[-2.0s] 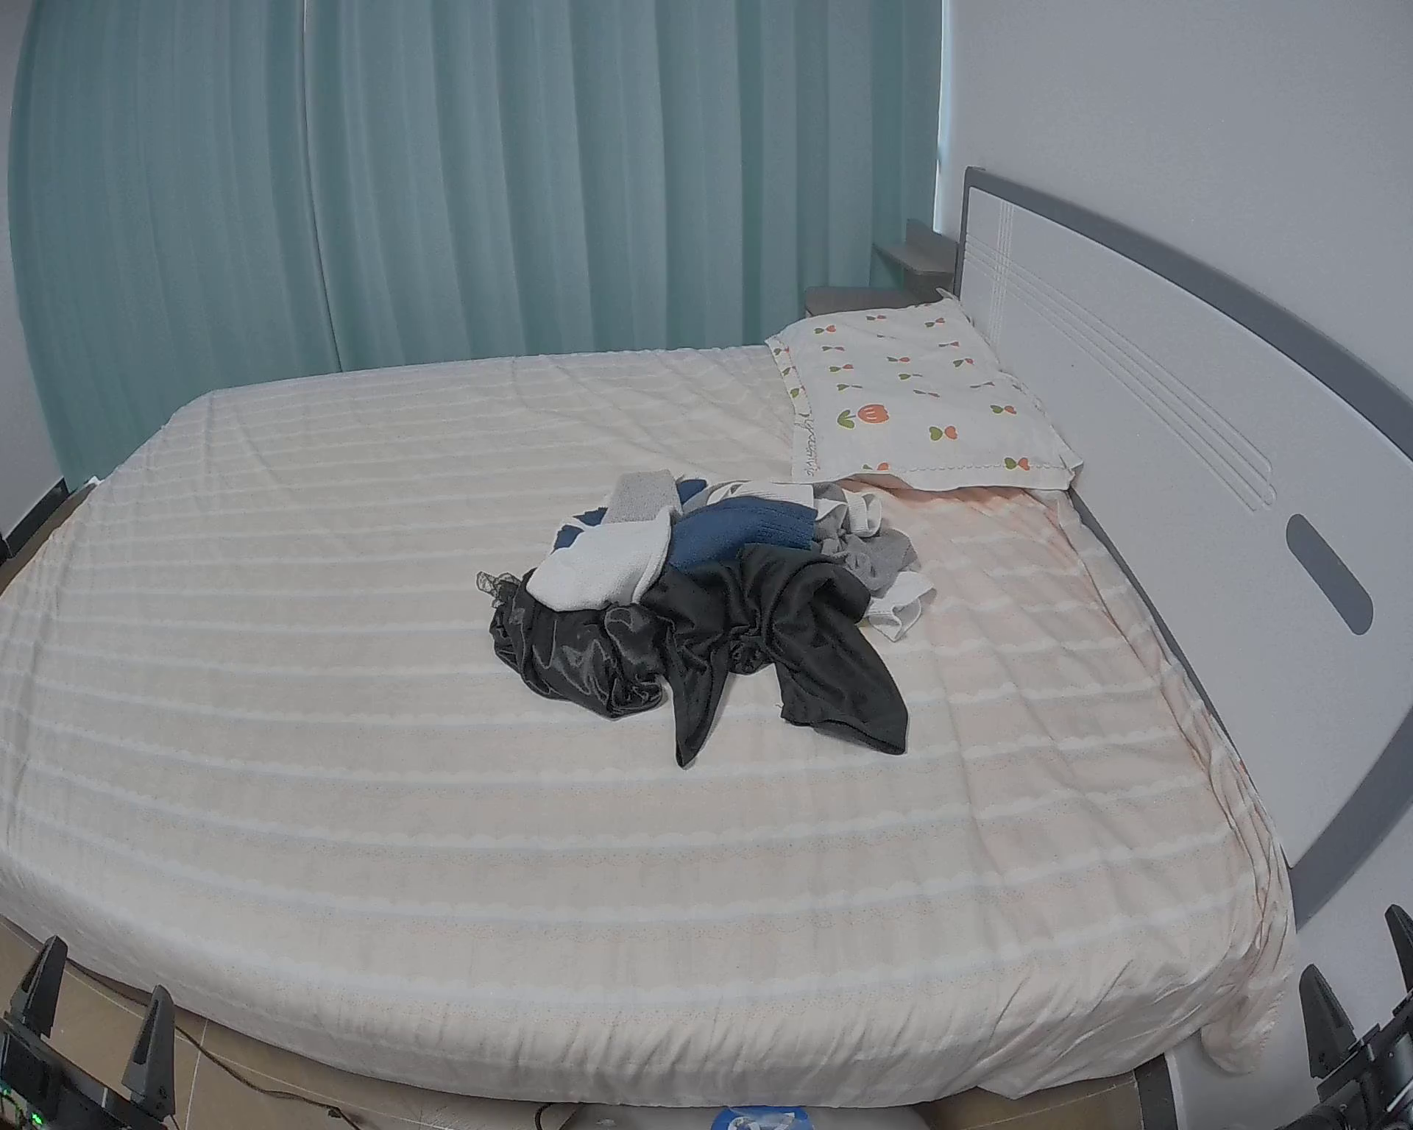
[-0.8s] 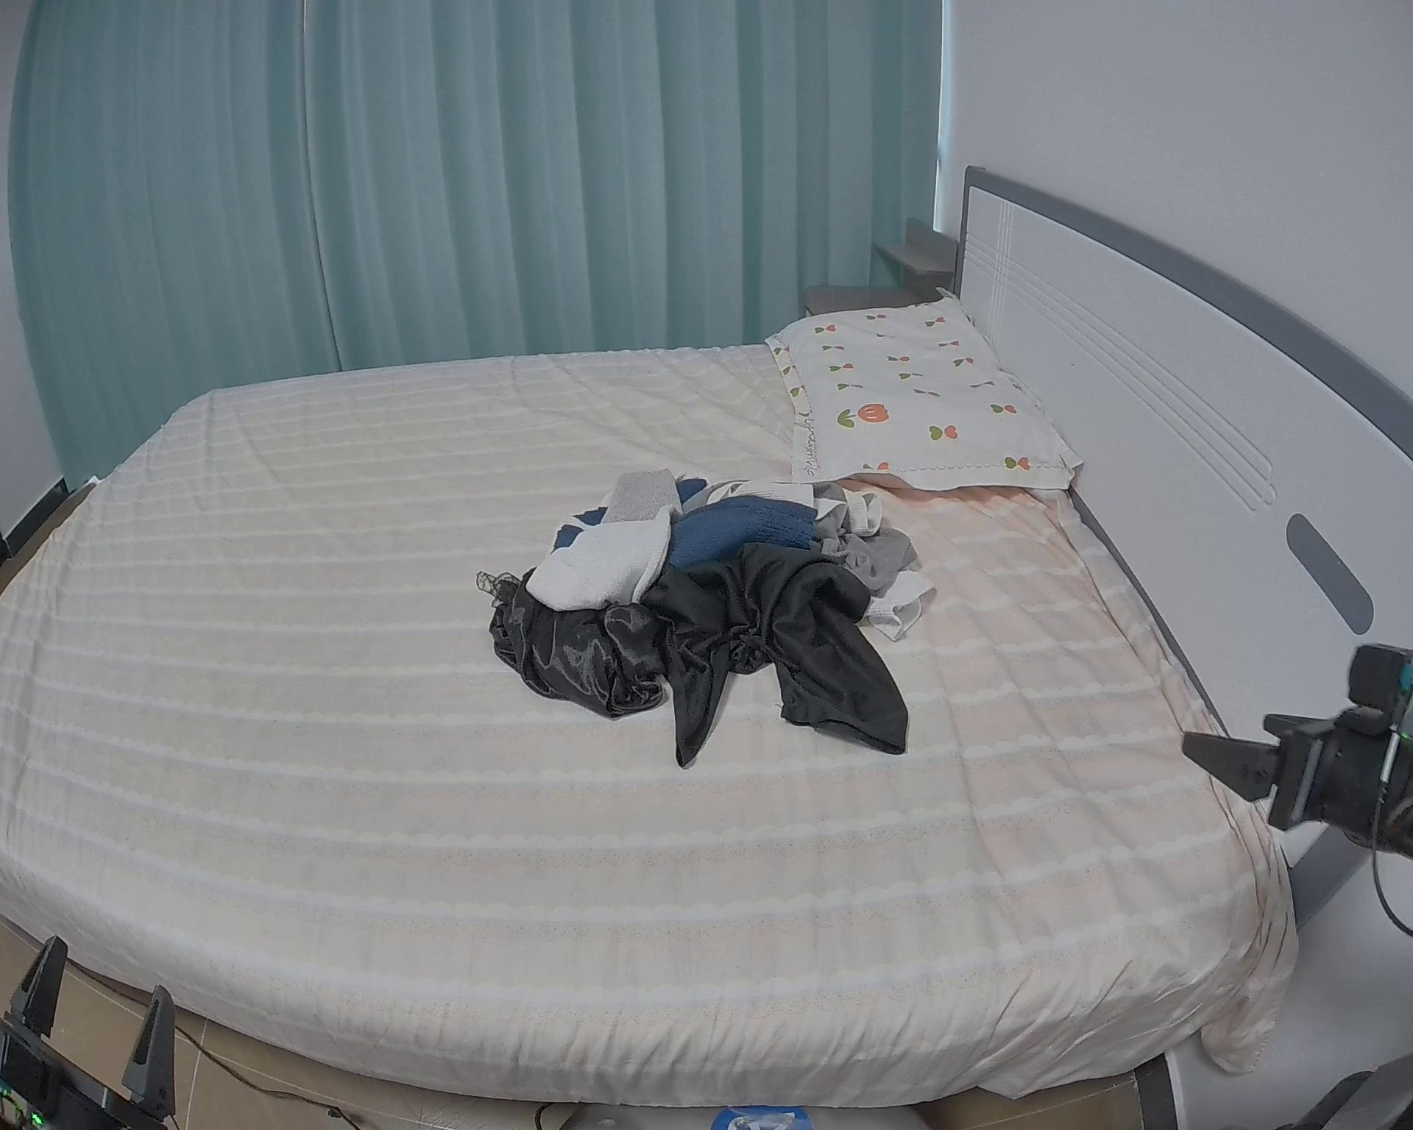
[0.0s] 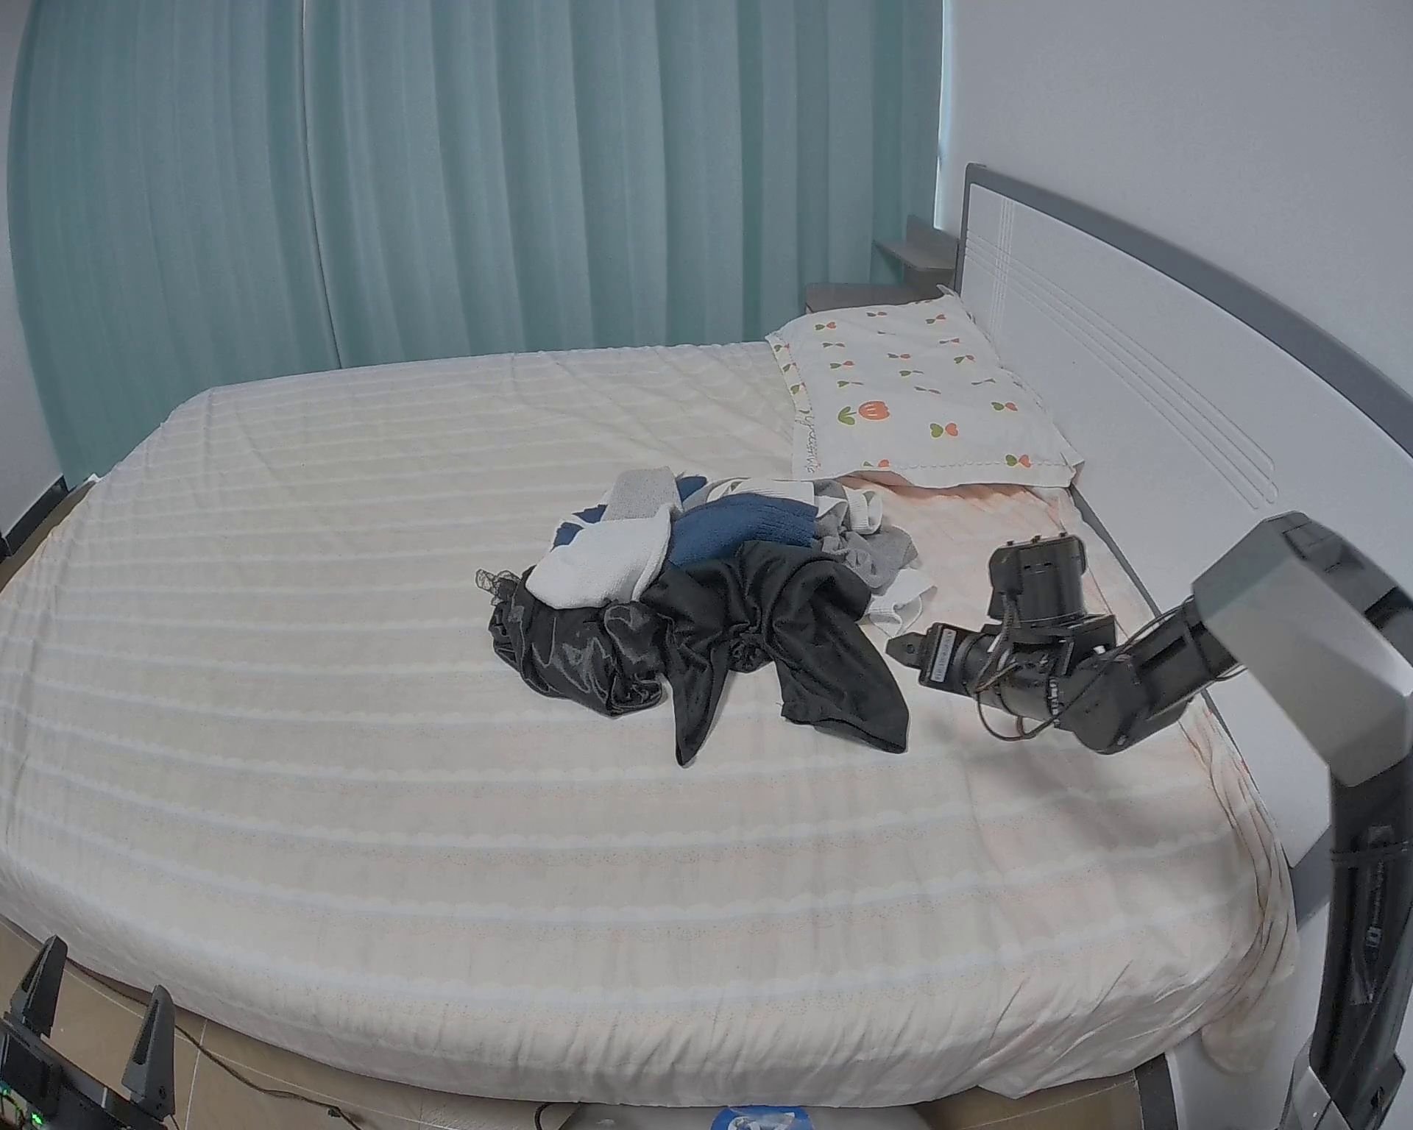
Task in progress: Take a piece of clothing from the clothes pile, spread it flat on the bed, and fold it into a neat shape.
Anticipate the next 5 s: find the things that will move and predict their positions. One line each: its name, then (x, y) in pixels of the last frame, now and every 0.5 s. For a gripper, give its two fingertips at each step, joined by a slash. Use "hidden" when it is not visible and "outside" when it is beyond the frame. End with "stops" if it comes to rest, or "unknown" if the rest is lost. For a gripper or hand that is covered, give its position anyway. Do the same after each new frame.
black T-shirt: (771, 629) (771, 629) (771, 629) (773, 634) (779, 640) (783, 643) stops
robot's left gripper: (62, 941)/(162, 990) (62, 941)/(161, 990) (61, 941)/(161, 990) (62, 941)/(161, 989) (5, 870)/(91, 920) (100, 748)/(197, 773) (329, 684)/(437, 660) (576, 681)/(669, 632) (686, 735)/(764, 681) (674, 712)/(747, 651) (663, 719)/(740, 666)
robot's right gripper: (896, 638)/(981, 662) (837, 674)/(915, 703) (823, 685)/(883, 707) (863, 723)/(868, 725) (891, 730)/(896, 732) (904, 724)/(909, 726) (907, 724)/(912, 727) (914, 726)/(919, 729) (929, 723)/(934, 726) stops

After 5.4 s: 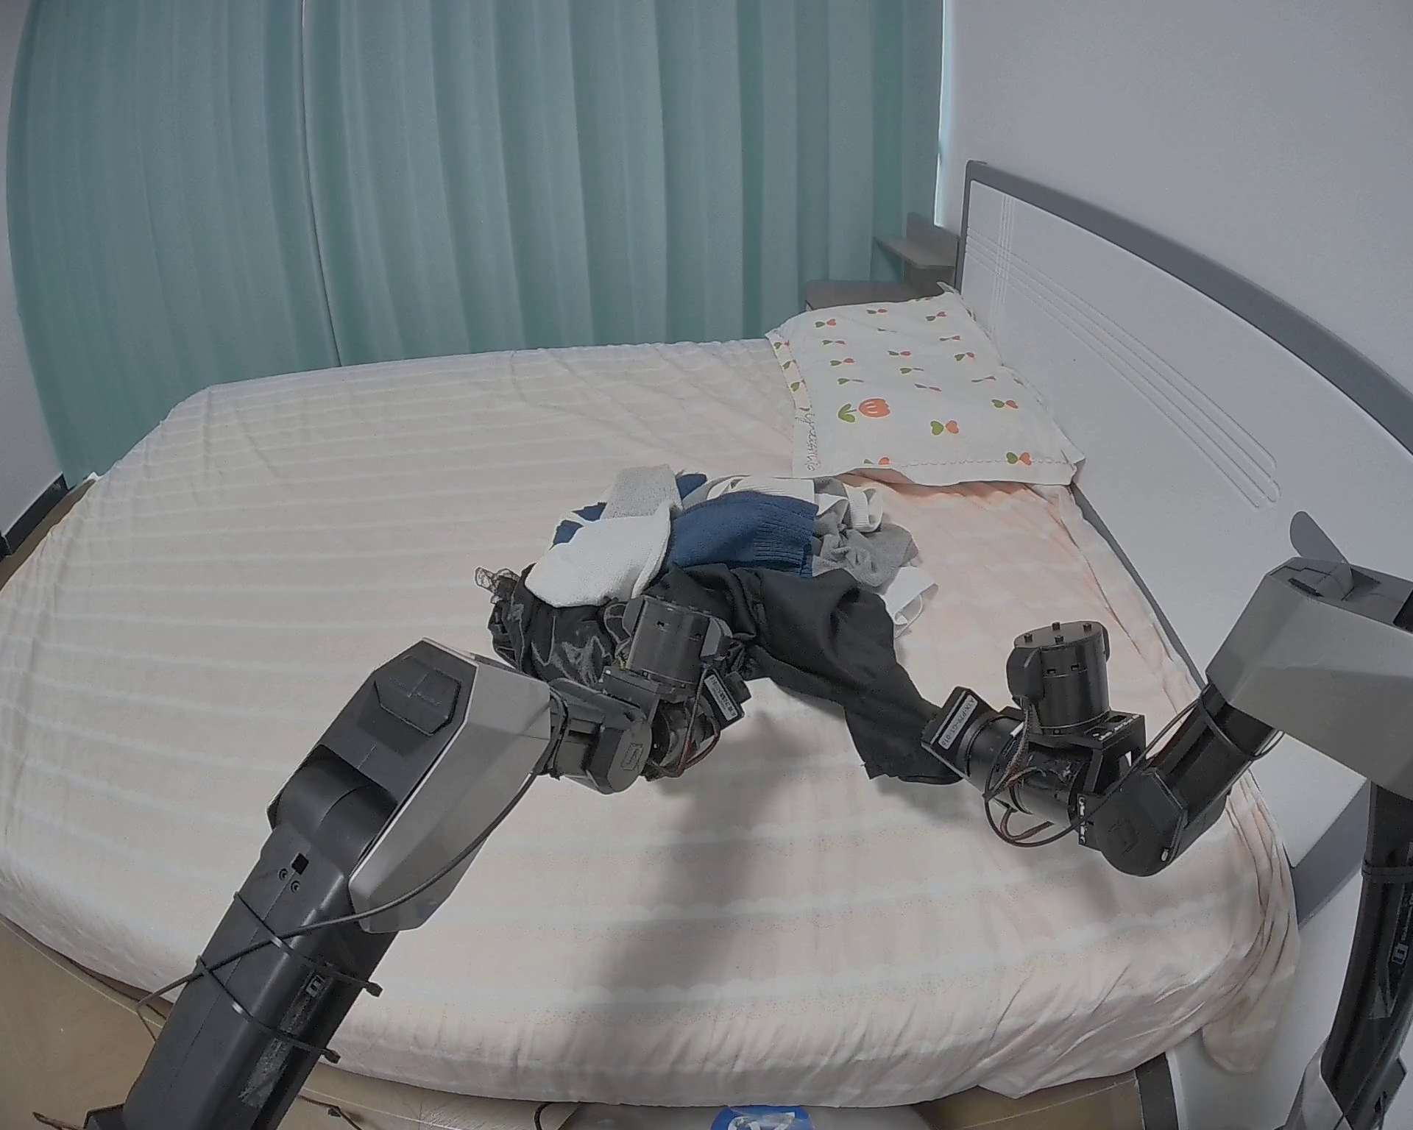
black T-shirt: (793, 649) (788, 648) (784, 647) (777, 700) (764, 719) (757, 726) (755, 724) (764, 722) (782, 709) stops
robot's left gripper: (660, 736)/(738, 689) (683, 723)/(688, 720) (639, 638)/(643, 633) (516, 574)/(520, 567) (510, 626)/(513, 619) (515, 647)/(519, 640) (489, 629)/(492, 621) (480, 618)/(482, 610) (465, 602)/(468, 594) (436, 574)/(438, 566) (429, 566)/(431, 557)
robot's right gripper: (933, 721)/(937, 725) (929, 703)/(934, 707) (945, 573)/(948, 578) (998, 478)/(1000, 483) (986, 523)/(988, 528) (996, 527)/(998, 532) (1002, 515)/(1004, 520) (993, 504)/(996, 509) (985, 485)/(988, 490) (978, 443)/(981, 448) (960, 446)/(963, 451)

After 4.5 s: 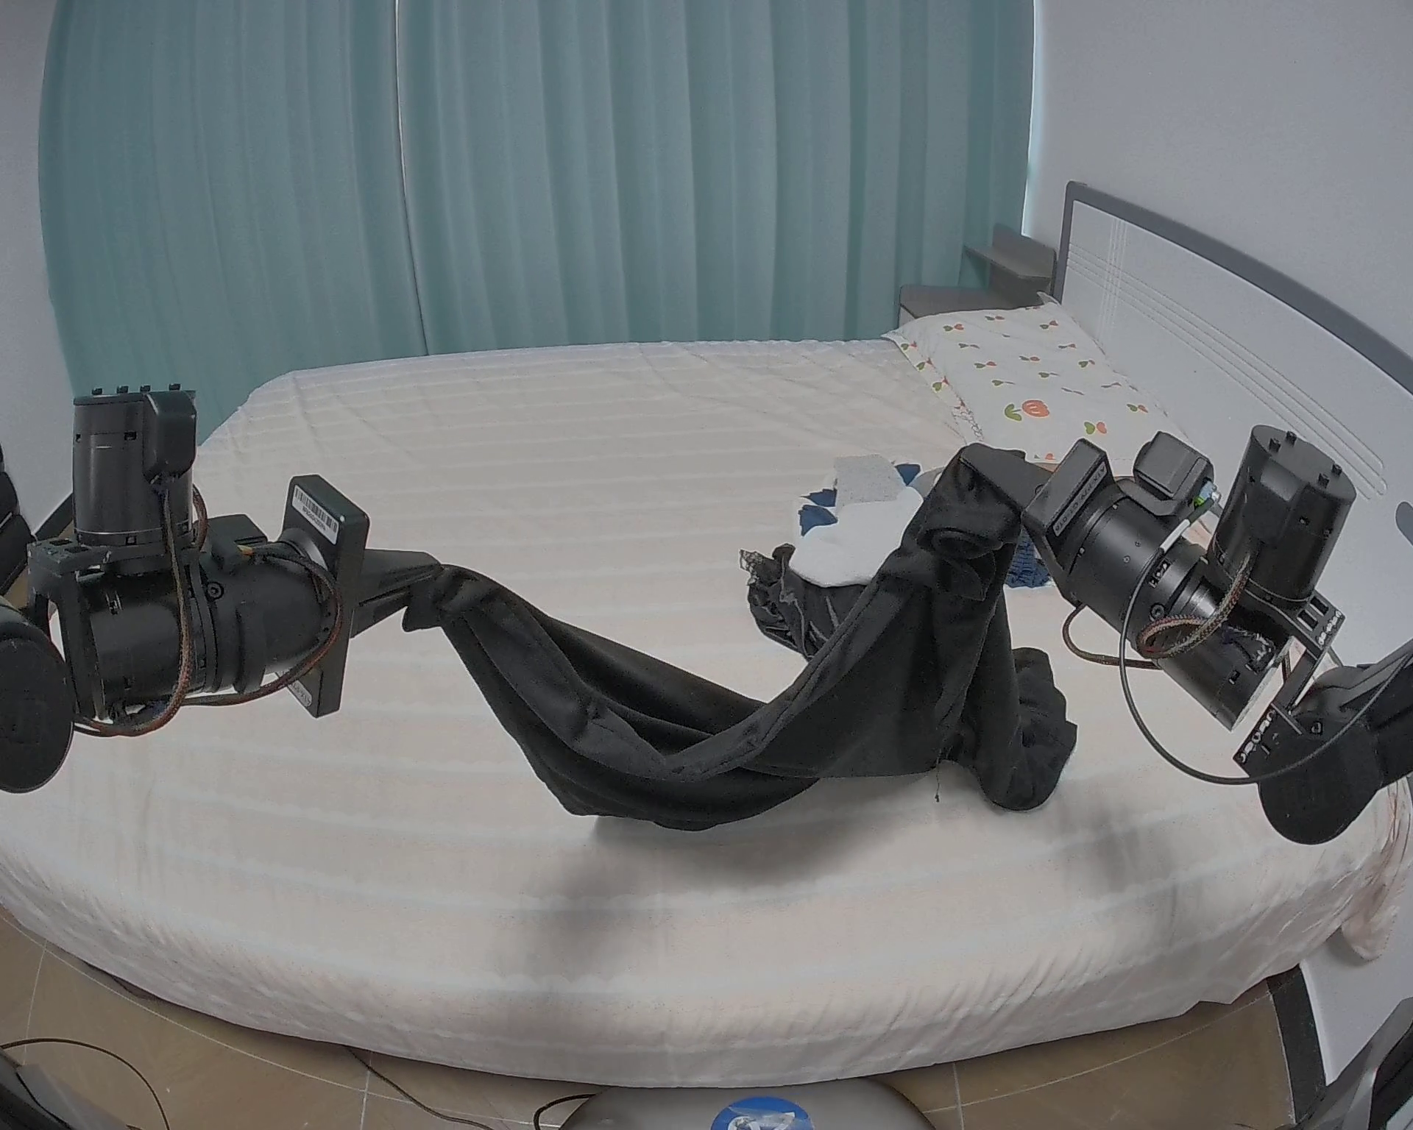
black T-shirt: (790, 709) (788, 715) (790, 719) (795, 733) (799, 761) (788, 777) (817, 713) (822, 672) (812, 710) (818, 779) (816, 824)
robot's left gripper: (436, 574)/(438, 566) (429, 566)/(431, 557) (427, 564)/(429, 555) (432, 591)/(434, 583) (443, 674)/(446, 666) (401, 656)/(403, 647) (305, 413)/(306, 402) (400, 486)/(403, 477) (491, 523)/(493, 516) (556, 570)/(559, 561) (523, 622)/(553, 529)
robot's right gripper: (978, 443)/(981, 448) (960, 446)/(963, 451) (960, 441)/(963, 446) (976, 457)/(979, 462) (1010, 526)/(1013, 531) (1130, 466)/(1131, 472) (1256, 47)/(1256, 56) (1073, 150)/(1076, 157) (1027, 270)/(1030, 276) (1009, 396)/(1013, 402) (966, 514)/(1028, 558)

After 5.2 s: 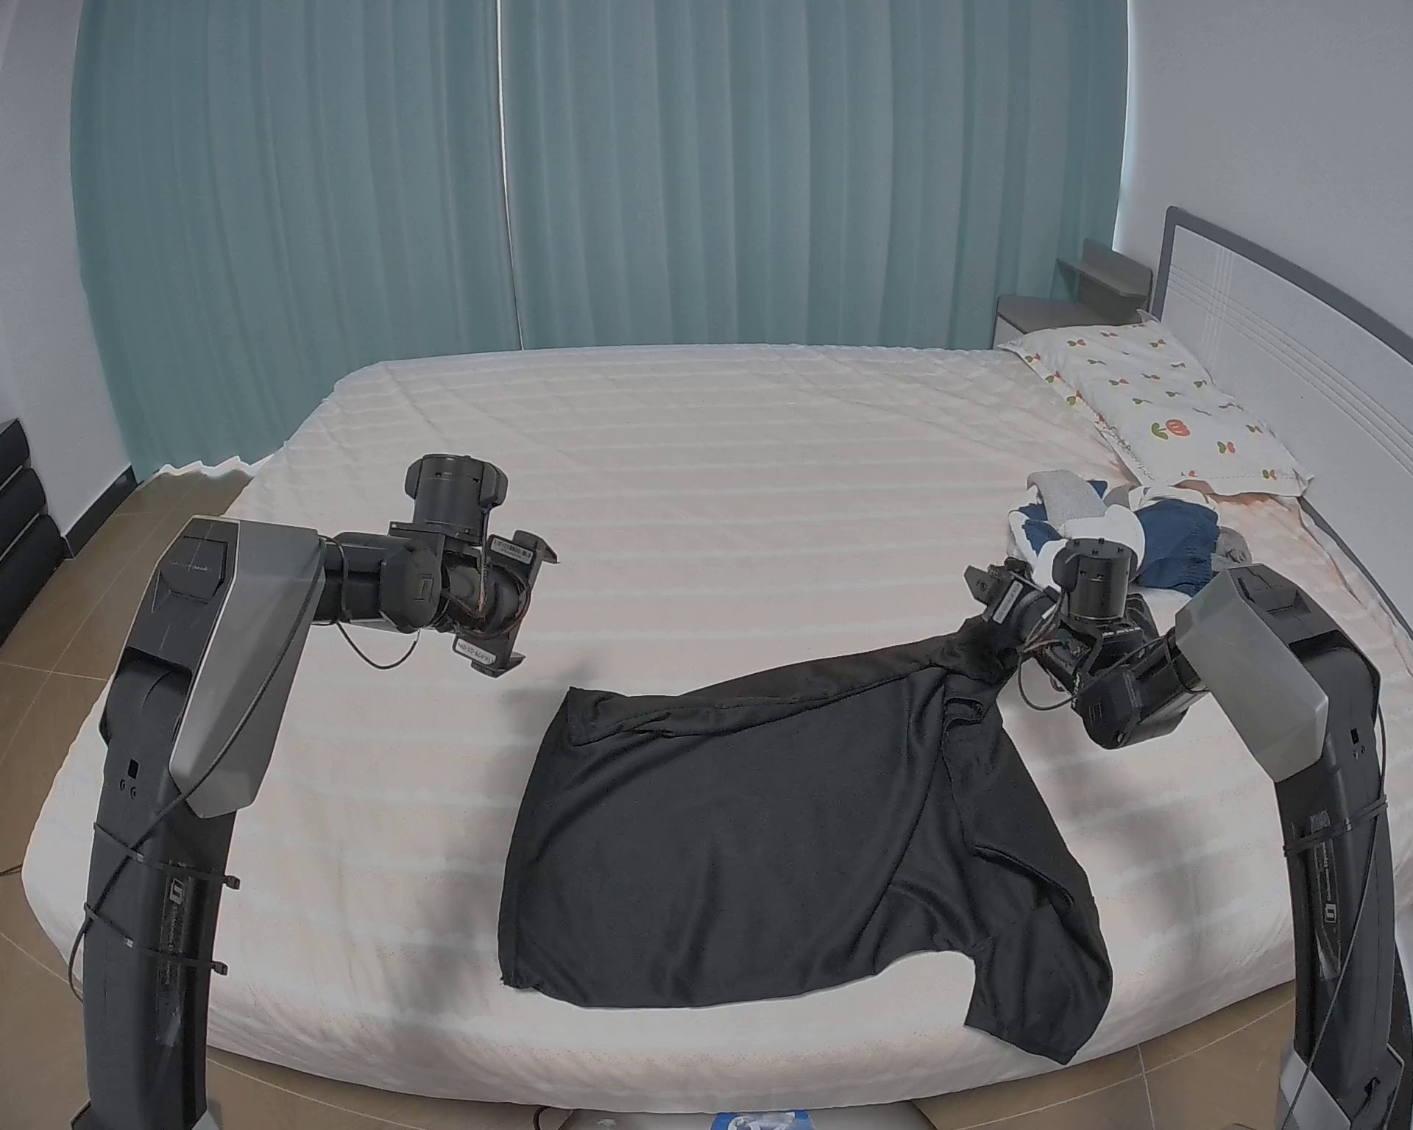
black T-shirt: (812, 834) (812, 834) (812, 834) (812, 834) (812, 834) (812, 834) (812, 834) (808, 832) (790, 821) stops
robot's left gripper: (523, 653)/(554, 562) (519, 702)/(551, 609) (501, 722)/(529, 625) (571, 659)/(607, 564) (574, 698)/(625, 621) (563, 705)/(614, 632) (551, 708)/(606, 642) (565, 699)/(568, 695) (475, 643)/(478, 639) (471, 633)/(475, 628) (445, 678)/(495, 608)
robot's right gripper: (975, 566)/(1040, 604) (1004, 619)/(1069, 657) (1045, 653)/(1109, 694) (1043, 656)/(1104, 703) (1007, 659)/(1070, 705) (1006, 666)/(1068, 711) (1003, 670)/(1065, 716) (999, 683)/(1061, 727) (983, 669)/(1046, 712) (941, 684)/(1008, 721) (898, 704)/(976, 724)

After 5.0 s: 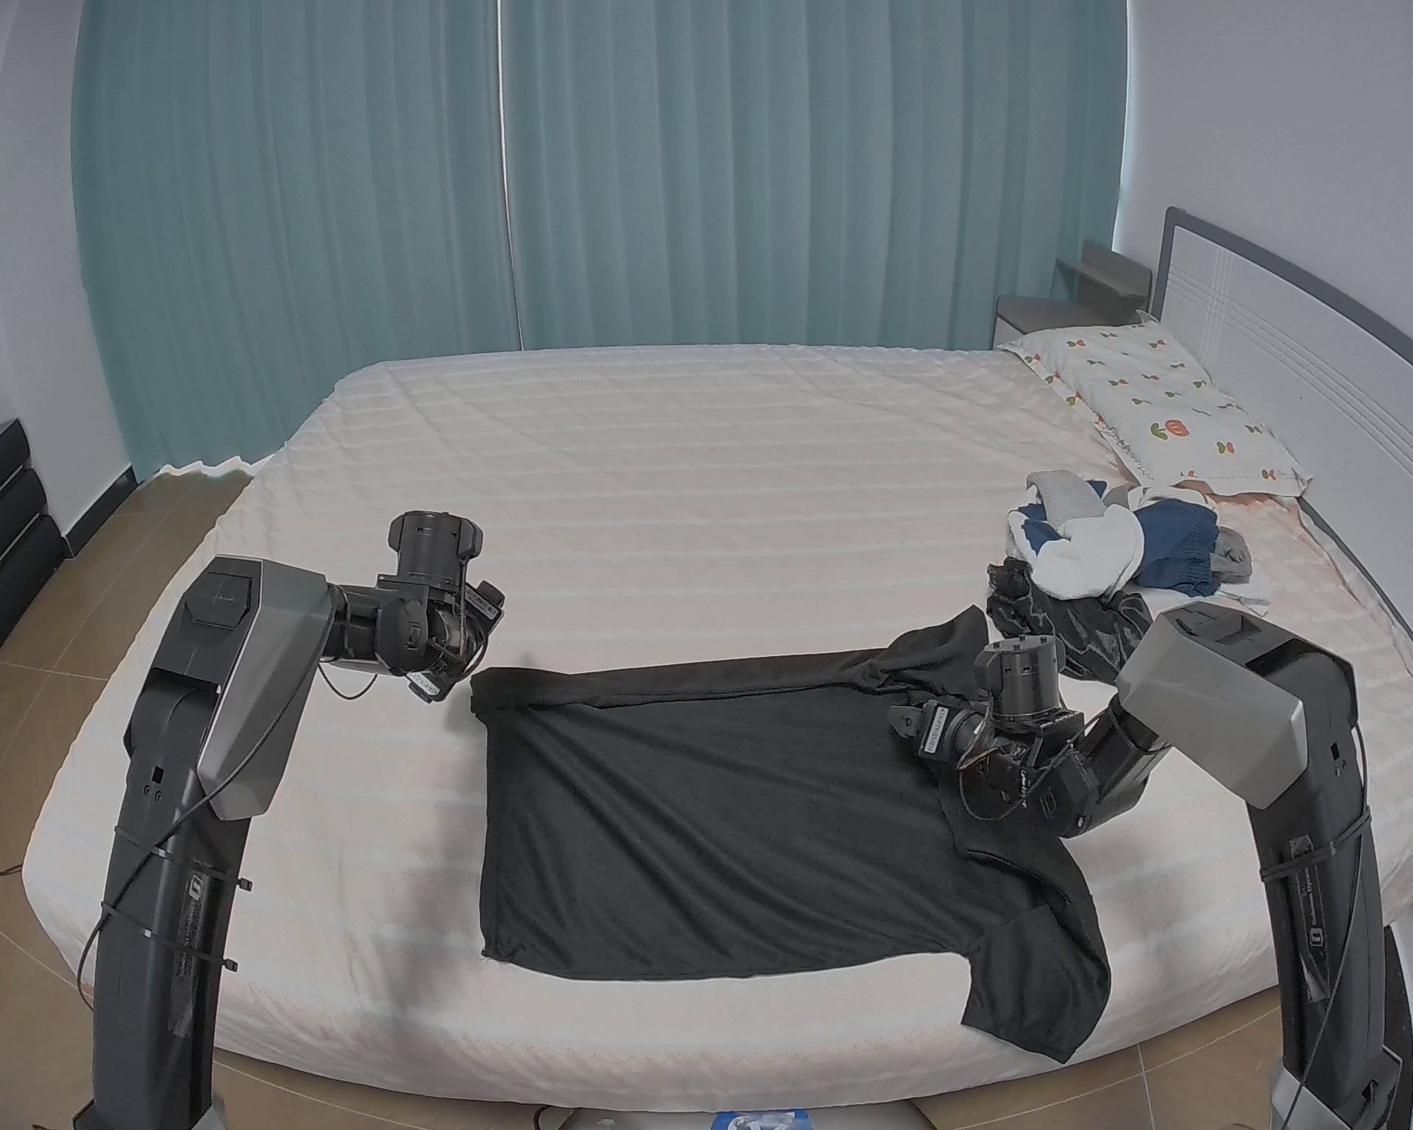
robot's left gripper: (445, 678)/(495, 608) (430, 705)/(481, 632) (430, 755)/(484, 681) (446, 798)/(501, 719) (453, 851)/(512, 770) (451, 869)/(511, 788) (450, 874)/(512, 794) (453, 878)/(517, 801) (445, 908)/(519, 841) (469, 930)/(558, 880) (501, 928)/(541, 912)
robot's right gripper: (898, 704)/(976, 724) (961, 698)/(966, 699) (1049, 676)/(1053, 678) (1044, 669)/(1102, 703) (992, 765)/(1065, 777) (966, 819)/(1049, 804) (1037, 803)/(1041, 802) (1127, 792)/(1131, 793) (1117, 774)/(1175, 805) (1107, 814)/(1166, 840) (1106, 841)/(1164, 867)

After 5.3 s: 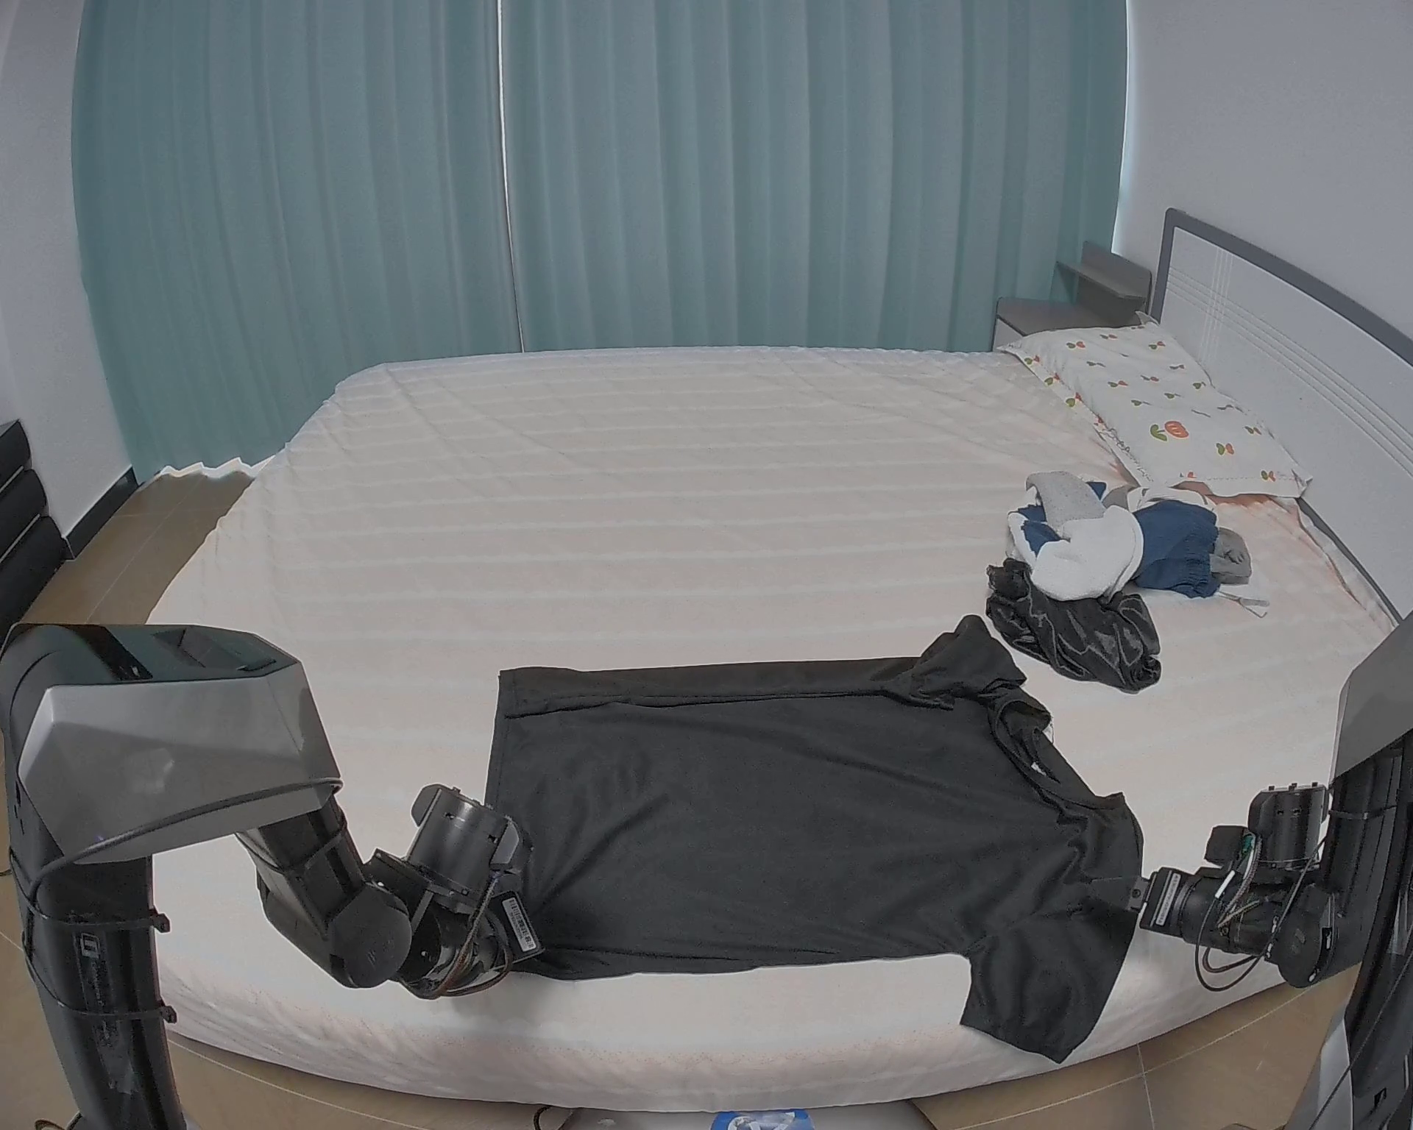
black T-shirt: (808, 821) (804, 821) (803, 823) (798, 835) (793, 847) (778, 853) (757, 854) (737, 856) stops
robot's left gripper: (498, 942)/(504, 940) (470, 941)/(475, 939) (468, 940)/(474, 938) (441, 981)/(447, 980) (431, 998)/(438, 998) (377, 981)/(482, 961) (398, 958)/(501, 922) (411, 954)/(511, 911) (419, 925)/(507, 864) (426, 935)/(512, 876) (426, 940)/(512, 881)
robot's right gripper: (1098, 878)/(1159, 897) (1064, 916)/(1128, 927) (1095, 936)/(1101, 937) (1113, 964)/(1118, 964) (1115, 974)/(1123, 974) (1105, 888)/(1168, 904) (1119, 814)/(1176, 844) (1099, 784)/(1155, 814) (1022, 779)/(1087, 806) (966, 741)/(1036, 768) (985, 752)/(991, 754)

